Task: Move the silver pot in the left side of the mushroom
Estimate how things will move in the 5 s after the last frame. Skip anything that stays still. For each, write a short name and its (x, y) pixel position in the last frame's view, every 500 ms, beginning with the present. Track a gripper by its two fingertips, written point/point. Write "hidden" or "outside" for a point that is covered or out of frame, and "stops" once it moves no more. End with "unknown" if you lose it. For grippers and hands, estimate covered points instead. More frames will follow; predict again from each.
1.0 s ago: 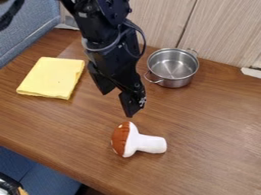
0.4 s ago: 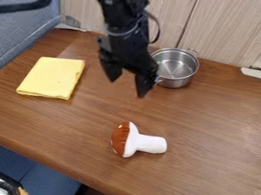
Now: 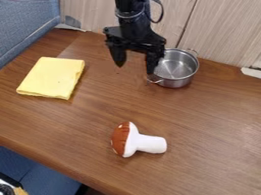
silver pot: (172, 68) (172, 68) (172, 68) (175, 68) (175, 64) (153, 66) (118, 77) (89, 101) (73, 118) (74, 122) (74, 122)
black robot gripper: (120, 67)/(150, 74) (125, 65)/(151, 67) (140, 70)/(155, 71) (148, 71)/(157, 72) (148, 66)/(154, 67) (125, 70)/(130, 71) (89, 83)/(93, 87) (62, 106)/(66, 110) (47, 123)/(51, 127) (42, 121)/(55, 126) (37, 117)/(57, 122)

